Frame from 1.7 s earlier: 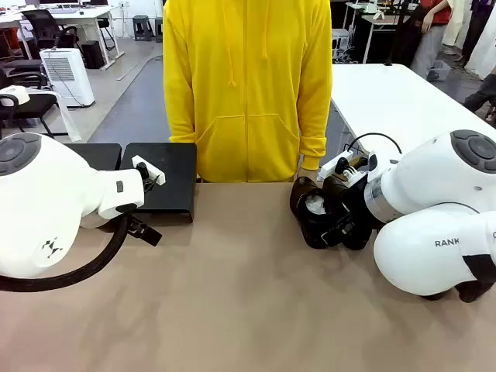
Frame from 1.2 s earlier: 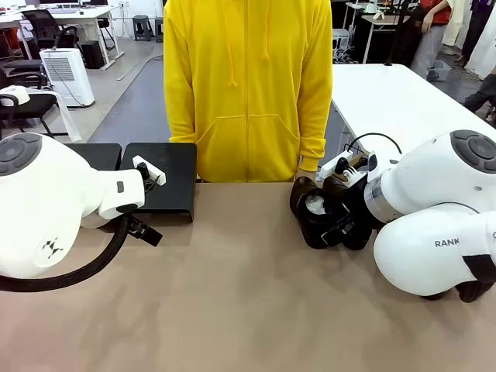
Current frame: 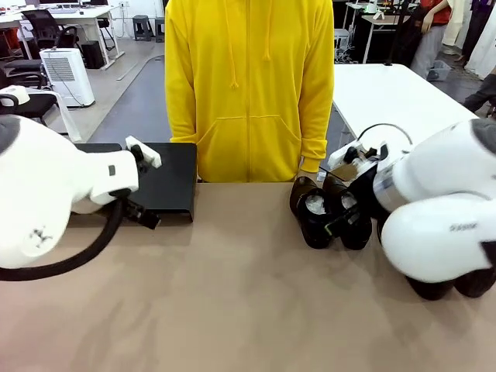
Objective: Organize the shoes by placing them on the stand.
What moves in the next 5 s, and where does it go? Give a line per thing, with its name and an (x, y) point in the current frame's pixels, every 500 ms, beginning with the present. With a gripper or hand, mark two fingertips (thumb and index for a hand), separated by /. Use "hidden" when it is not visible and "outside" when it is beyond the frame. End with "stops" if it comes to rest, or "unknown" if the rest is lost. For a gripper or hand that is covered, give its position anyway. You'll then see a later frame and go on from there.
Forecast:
black leather shoe: (416, 253) (416, 253) (416, 253) (416, 253) (411, 225) (327, 144) (273, 115) (265, 114) (264, 114) (264, 112) (267, 108)
brown wooden shoe brush: hidden hidden hidden hidden hidden hidden hidden hidden (235, 100) (247, 102) (250, 98)
hand on the left: outside outside outside outside outside outside outside outside (237, 87)/(242, 94) (252, 85)/(259, 89) (256, 81)/(264, 85)
hand on the right: (295, 186)/(301, 197) (323, 180)/(332, 186) (352, 174)/(363, 174) (383, 216)/(418, 214) (390, 211)/(430, 205) (315, 128)/(334, 142) (271, 98)/(269, 132) (273, 95)/(263, 133) (279, 94)/(266, 132) (282, 92)/(269, 129) (289, 90)/(271, 125)
robot's left gripper: (155, 222)/(127, 203) (113, 194)/(88, 181) (53, 177)/(33, 173) (63, 181)/(43, 177) (59, 180)/(39, 176) stops
robot's right gripper: (355, 210)/(329, 229) (426, 173)/(403, 181) (488, 185)/(477, 182) (487, 188)/(476, 184) (491, 188)/(479, 184) (491, 189)/(479, 185) (468, 181)/(451, 178) (405, 172)/(377, 171) (377, 175)/(353, 177) (375, 172)/(357, 174) (375, 173)/(356, 174)

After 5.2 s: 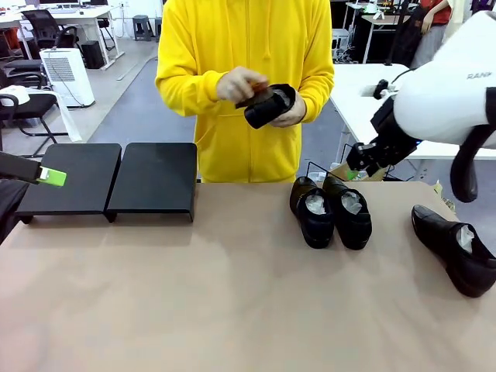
black leather shoe: (312, 212) (312, 212) (312, 212) (312, 212) (312, 212) (312, 212) (312, 212) (312, 212) (313, 206) (313, 198) (297, 217)
black leather shoe: (270, 106) (265, 109) (263, 109) (261, 110) (261, 107) (258, 102) (253, 107) (252, 120) (253, 132) (249, 137) (248, 138)
brown wooden shoe brush: (253, 94) (244, 100) (239, 103) (242, 100) (243, 98) (240, 91) (233, 101) (237, 116) (243, 128) (240, 133) (241, 133)
hand on the left: (258, 78)/(267, 81) (249, 82)/(258, 87) (240, 86)/(248, 93) (243, 85)/(252, 90) (246, 83)/(250, 87) (239, 76)/(244, 81) (236, 88)/(239, 99) (242, 103)/(246, 117) (247, 113)/(255, 126) (243, 119)/(249, 134) (242, 119)/(249, 135)
hand on the right: (291, 89)/(272, 124) (286, 91)/(268, 126) (284, 90)/(266, 126) (282, 90)/(265, 126) (282, 89)/(262, 123) (280, 87)/(259, 116) (265, 101)/(261, 122) (260, 113)/(262, 130) (261, 119)/(262, 136) (261, 123)/(262, 140) (262, 124)/(263, 141)
robot's right gripper: (368, 174)/(349, 175) (348, 190)/(327, 190) (340, 196)/(319, 196) (337, 207)/(317, 206) (335, 210)/(315, 209) (332, 215)/(312, 214) (331, 216)/(320, 216) (328, 217)/(327, 217) (327, 207)/(326, 207) (338, 204)/(337, 204) (338, 206)/(337, 206)

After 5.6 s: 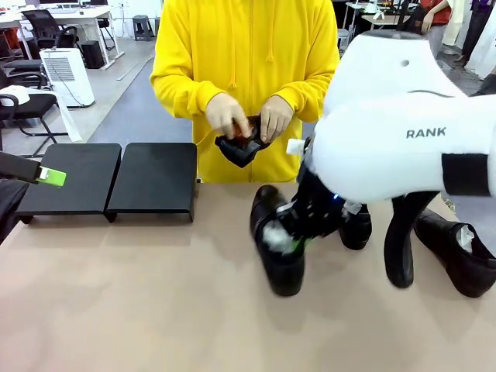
black leather shoe: (277, 240) (239, 284) (231, 299) stops
black leather shoe: (246, 139) (253, 134) (254, 113) (272, 111) (288, 111) (295, 111) (297, 110) (300, 109) (301, 110) (301, 111) (313, 111)
brown wooden shoe brush: (241, 133) (232, 145) (231, 130) (255, 106) (271, 93) (273, 92) (270, 94) (267, 95) (267, 97) (269, 99) (262, 107)
hand on the left: (242, 120)/(248, 136) (239, 138)/(238, 154) (236, 119)/(236, 140) (254, 94)/(259, 102) (269, 81)/(278, 81) (274, 80)/(285, 79) (275, 82)/(285, 81) (275, 84)/(285, 83) (276, 85)/(286, 85) (278, 87)/(287, 87) (267, 95)/(277, 96)
hand on the right: (262, 124)/(263, 141) (263, 120)/(262, 138) (272, 99)/(267, 126) (291, 98)/(281, 124) (297, 100)/(279, 124) (299, 99)/(276, 126) (304, 95)/(279, 129) (309, 92)/(282, 132) (307, 91)/(289, 134) (298, 92)/(299, 135) (310, 92)/(304, 137)
robot's left gripper: (59, 179)/(38, 176) (59, 179)/(38, 176) (59, 179)/(38, 176) (59, 179)/(38, 176) (59, 179)/(38, 176) (59, 179)/(38, 176) (61, 180)/(40, 176) (156, 203)/(124, 202) (184, 222)/(147, 219) (221, 265)/(178, 260) (272, 280)/(224, 280)
robot's right gripper: (297, 249)/(296, 249) (256, 295)/(255, 295) (247, 308)/(243, 308) (255, 305)/(227, 303) (268, 299)/(223, 295) (267, 300)/(222, 297) (272, 295)/(227, 291) (365, 270)/(320, 250) (397, 263)/(354, 235) (407, 265)/(361, 238) (428, 266)/(379, 239)

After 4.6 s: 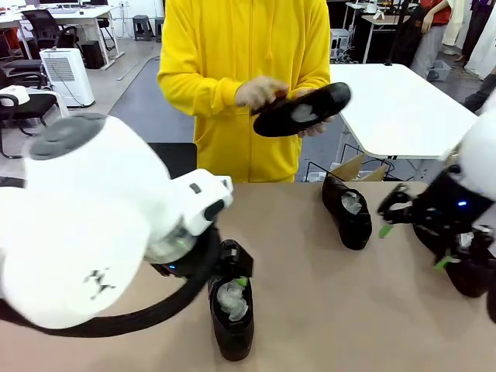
black leather shoe: (231, 300) (231, 300) (231, 300) (231, 300) (232, 300) (234, 300) (238, 303) (192, 266) (117, 212) (71, 198) (59, 182)
black leather shoe: (301, 111) (316, 112) (305, 108) (312, 101) (310, 101) (304, 109) (294, 113) (291, 115) (297, 116) (310, 115) (304, 102)
brown wooden shoe brush: (270, 100) (260, 109) (272, 99) (273, 98) (273, 92) (267, 94) (274, 95) (283, 95) (282, 99) (264, 107) (268, 101)
hand on the left: (278, 87)/(288, 88) (264, 98)/(274, 98) (271, 86)/(279, 91) (275, 87)/(278, 98) (276, 79)/(283, 85) (274, 81)/(285, 80) (283, 82)/(294, 81) (292, 81)/(302, 79) (290, 85)/(300, 84) (271, 95)/(281, 95) (270, 87)/(279, 90)
hand on the right: (297, 92)/(301, 135) (313, 92)/(305, 137) (310, 91)/(275, 122) (311, 88)/(282, 126) (310, 88)/(280, 120) (310, 91)/(286, 126) (305, 91)/(291, 137) (304, 92)/(295, 136) (306, 95)/(301, 135) (307, 98)/(304, 136) (306, 91)/(285, 119)
robot's left gripper: (236, 275)/(190, 272) (277, 279)/(230, 280) (288, 287)/(243, 291) (286, 285)/(243, 291) (283, 293)/(248, 297) (266, 298)/(252, 299) (259, 299)/(257, 299) (258, 290)/(256, 289) (127, 207)/(124, 206) (101, 202)/(99, 201) (69, 171)/(66, 170)

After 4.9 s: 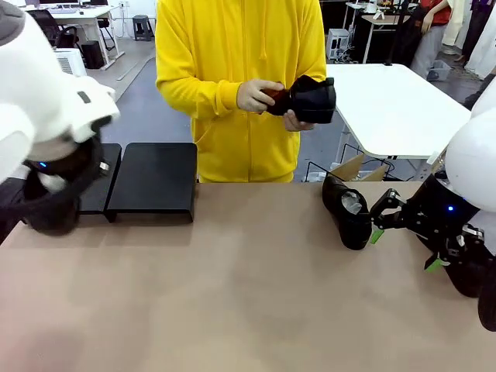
black leather shoe: (60, 184) (51, 177) (41, 170) (32, 164) (38, 167) (45, 170) stops
black leather shoe: (305, 100) (300, 108) (294, 116) (288, 125) (336, 159) (384, 193) (408, 241) (416, 254) stops
brown wooden shoe brush: (271, 100) (255, 106) (239, 112) (223, 119) (236, 123) (249, 128) (250, 130) (252, 133) (249, 133) (240, 131) (235, 129)
hand on the left: (274, 85)/(283, 88) (258, 93)/(265, 99) (242, 100)/(247, 111) (226, 108)/(229, 123) (239, 113)/(241, 130) (253, 118)/(253, 136) (255, 121)/(253, 139) (257, 123)/(255, 142) (255, 123)/(253, 142) (244, 121)/(244, 139) (239, 119)/(241, 137)
hand on the right: (307, 91)/(286, 118) (300, 94)/(282, 124) (293, 96)/(277, 131) (287, 99)/(273, 137) (329, 134)/(338, 160) (372, 170)/(403, 182) (390, 216)/(424, 212) (405, 229)/(433, 230) (407, 227)/(435, 229) (345, 198)/(360, 199) (317, 175)/(326, 176)
robot's left gripper: (86, 184)/(83, 184) (28, 145)/(25, 144) (44, 155)/(42, 155) (45, 162)/(43, 162) (49, 161)/(48, 161) (58, 165)/(49, 163) (64, 164)/(37, 157) (66, 149)/(26, 141) (67, 154)/(28, 147) stops
robot's right gripper: (423, 267)/(375, 240) (423, 267)/(375, 240) (423, 267)/(375, 240) (423, 267)/(375, 240) (423, 267)/(375, 240) (423, 267)/(375, 240) (447, 285)/(389, 259) (480, 329)/(409, 307) stops

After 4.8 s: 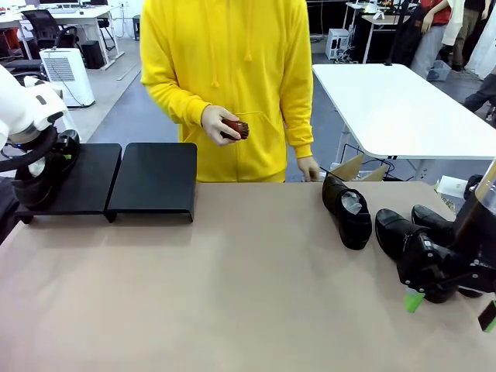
black leather shoe: (456, 251) (456, 251) (456, 251) (457, 249) (441, 227) (354, 167) (267, 108) (259, 106) (260, 101) (264, 96) (266, 90)
brown wooden shoe brush: (234, 129) (237, 129) (242, 129) (250, 129) (243, 128) (228, 118) (213, 109) (229, 97) (246, 84) (251, 81) (252, 77)
hand on the left: (238, 119)/(239, 137) (241, 119)/(243, 137) (245, 119)/(248, 137) (255, 120)/(254, 139) (248, 119)/(245, 136) (232, 108)/(230, 125) (215, 97)/(215, 114) (230, 84)/(235, 87) (247, 72)/(256, 66) (252, 69)/(262, 63) (255, 65)/(264, 60)
hand on the right: (308, 181)/(315, 181) (332, 167)/(341, 167) (366, 168)/(381, 168) (429, 212)/(458, 217) (417, 198)/(444, 206) (342, 143)/(353, 168) (267, 88)/(262, 130) (267, 88)/(258, 127) (276, 86)/(261, 121) (282, 84)/(263, 116) (285, 82)/(261, 111)
robot's right gripper: (481, 328)/(410, 306) (482, 328)/(411, 306) (483, 292)/(412, 280) (467, 277)/(400, 269) (469, 277)/(402, 268) (468, 277)/(401, 268) (435, 247)/(380, 241) (417, 236)/(369, 232) (423, 215)/(373, 212) (404, 199)/(364, 197) (387, 191)/(352, 192)

